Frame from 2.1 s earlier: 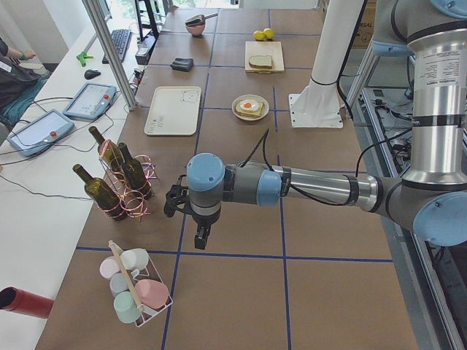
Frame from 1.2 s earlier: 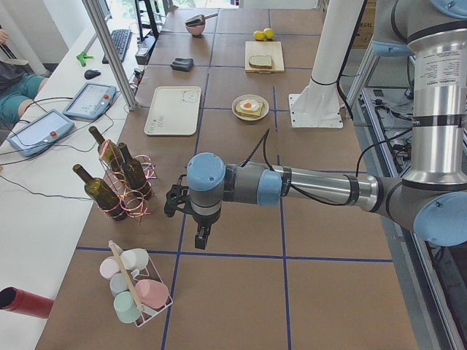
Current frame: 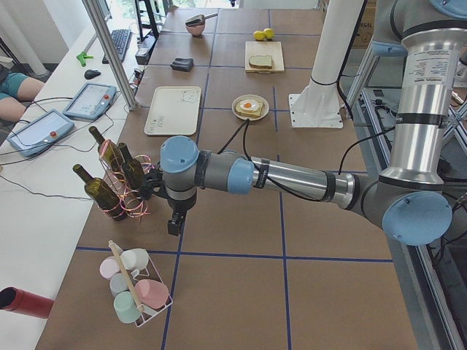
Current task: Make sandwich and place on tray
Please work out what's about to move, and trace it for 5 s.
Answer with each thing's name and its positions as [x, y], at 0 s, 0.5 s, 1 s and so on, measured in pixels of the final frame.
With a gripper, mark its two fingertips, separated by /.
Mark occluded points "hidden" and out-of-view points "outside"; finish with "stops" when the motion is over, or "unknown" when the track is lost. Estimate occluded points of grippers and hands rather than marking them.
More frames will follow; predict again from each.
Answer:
bread slice: [260, 62] [260, 62] [260, 62] [260, 62] [260, 62] [260, 62] [260, 62] [262, 63] [263, 63] [264, 64] [261, 75]
robot's left gripper: [179, 231]/[189, 207] [191, 238]/[199, 213] [193, 238]/[201, 213] [191, 234]/[200, 209] stops
robot's right gripper: [235, 9]/[232, 3] [235, 19]/[232, 15] [242, 39]/[240, 35] [253, 54]/[252, 50] [259, 57]/[258, 53] [260, 59]/[259, 56] [261, 61]/[260, 58] [261, 59]/[261, 59] [263, 58]/[263, 58] [265, 56]/[265, 56] [260, 62]/[260, 62]

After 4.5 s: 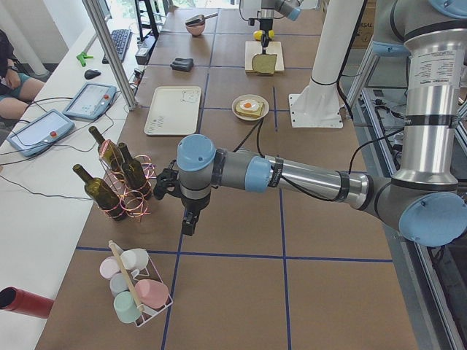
bread slice: [264, 64] [261, 75] [258, 87] [255, 95] [252, 101] [251, 104] stops
robot's left gripper: [191, 232]/[200, 207] [191, 232]/[200, 207] [190, 230]/[200, 205] [190, 229]/[200, 205] [190, 229]/[200, 204] [190, 229]/[200, 204] [190, 228]/[199, 204] [189, 228]/[199, 203] [189, 227]/[199, 203] [189, 227]/[199, 202] [185, 223]/[196, 199]
robot's right gripper: [265, 56]/[265, 56] [260, 63]/[260, 63] [255, 79]/[255, 79] [255, 90]/[255, 90] [251, 93]/[251, 93] [249, 96]/[249, 96] [250, 97]/[250, 97] [253, 100]/[253, 99] [252, 97]/[252, 93] [243, 83]/[242, 76] [231, 64]/[228, 57]

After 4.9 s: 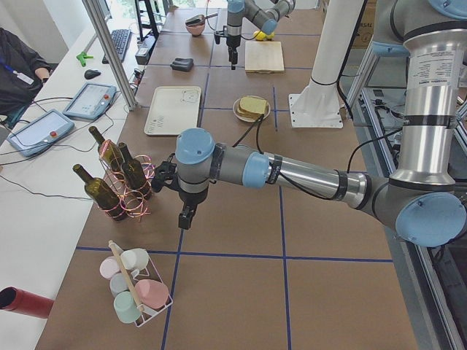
robot's left gripper: [186, 224]/[197, 200] [175, 216]/[188, 194] [168, 205]/[183, 183] [190, 168]/[201, 150] [213, 136]/[219, 119] [232, 128]/[234, 113] [242, 127]/[242, 114] [248, 124]/[248, 114] [250, 124]/[250, 117] stops
robot's right gripper: [232, 67]/[229, 59] [228, 36]/[223, 30] [240, 13]/[235, 8] [249, 11]/[245, 5] stops

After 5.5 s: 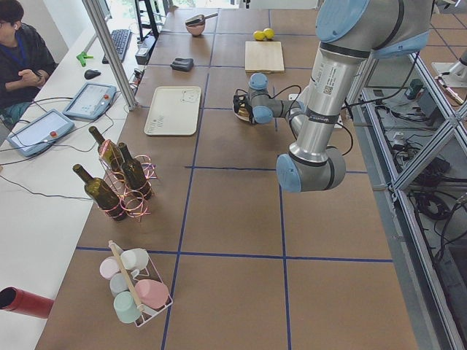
bread slice: [252, 105] [252, 104] [252, 102] [244, 98] [227, 92] [211, 88] [195, 85] [186, 89] [181, 96] [176, 103] [176, 104]
white round plate: [252, 109] [252, 108] [252, 106] [243, 102] [227, 96] [210, 92] [194, 89] [186, 92] [181, 100] [175, 107] [175, 107]
toast with fried egg: [251, 109] [251, 108] [251, 106] [242, 102] [226, 96] [210, 92] [193, 89] [185, 92] [180, 100] [175, 107] [174, 107]
robot's left gripper: [251, 123]/[251, 121] [251, 122]/[251, 121] [251, 118]/[251, 117] [242, 110]/[242, 109] [225, 106]/[225, 105] [210, 104]/[210, 103] [197, 102]/[197, 101] [185, 103]/[185, 102] [177, 114]/[177, 113] [176, 119]/[176, 118] [174, 119]/[175, 115]

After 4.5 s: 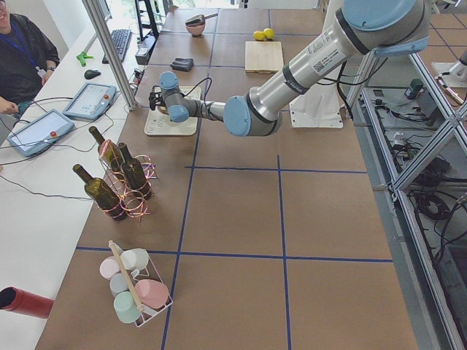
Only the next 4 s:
robot's left gripper: [175, 119]/[175, 118] [174, 119]/[174, 114] [170, 119]/[172, 104] [172, 114]/[177, 99] [184, 129]/[193, 114] [177, 169]/[188, 153] [188, 210]/[195, 189] [198, 246]/[204, 221] [204, 259]/[210, 232]

